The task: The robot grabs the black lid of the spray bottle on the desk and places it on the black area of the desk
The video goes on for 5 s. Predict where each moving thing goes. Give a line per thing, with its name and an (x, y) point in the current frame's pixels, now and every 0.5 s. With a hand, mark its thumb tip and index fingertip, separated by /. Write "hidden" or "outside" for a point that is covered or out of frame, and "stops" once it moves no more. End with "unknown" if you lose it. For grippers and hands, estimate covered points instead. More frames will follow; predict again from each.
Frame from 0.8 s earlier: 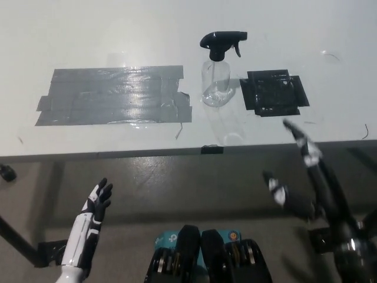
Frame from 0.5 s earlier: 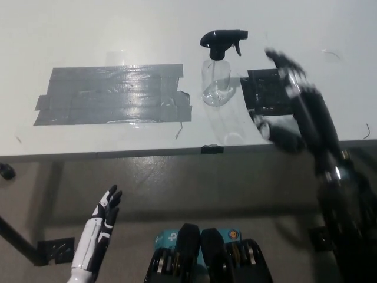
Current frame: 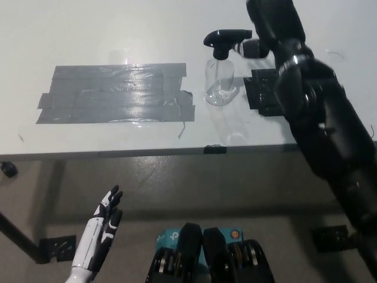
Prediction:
black spray bottle lid with tube: (223, 44) (223, 44) (223, 44) (223, 44) (222, 43) (220, 42) (221, 40) (224, 35) (218, 20) (212, 8) hidden
left robot hand: (119, 212)/(117, 187) (124, 212)/(120, 186) (129, 212)/(124, 185) (133, 212)/(127, 184) (136, 211)/(131, 182) (139, 209)/(133, 180) (141, 207)/(135, 176) (142, 204)/(137, 172) (143, 202)/(139, 169) stops
right robot hand: (233, 46)/(244, 0) (240, 50)/(236, 0) (238, 62)/(232, 4) (234, 72)/(226, 7) (226, 70)/(216, 9) (220, 60)/(210, 20) (221, 58)/(213, 32) (223, 53)/(215, 32) (224, 36)/(214, 11) (227, 14)/(219, 0) (250, 0)/(245, 0)

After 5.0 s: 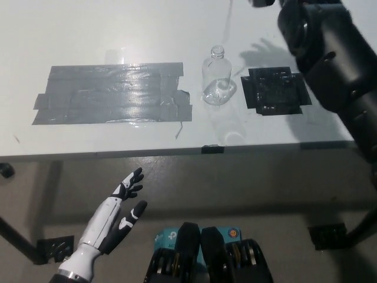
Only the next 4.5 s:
black spray bottle lid with tube: hidden hidden (299, 4) (290, 52) (284, 90) stops
left robot hand: (144, 202)/(140, 169) (142, 210)/(138, 177) (139, 221)/(135, 187) (139, 218)/(134, 184) (138, 215)/(133, 181) (139, 210)/(134, 176) (142, 200)/(136, 167) (144, 202)/(138, 170) (145, 222)/(139, 191) (147, 226)/(140, 196)
right robot hand: (250, 0)/(245, 0) outside (300, 19)/(294, 5) (290, 55)/(298, 29) (286, 72)/(304, 38) (302, 21)/(316, 0) (292, 25)/(317, 12) (262, 140)/(284, 77) (254, 203)/(265, 153) (255, 216)/(266, 165)

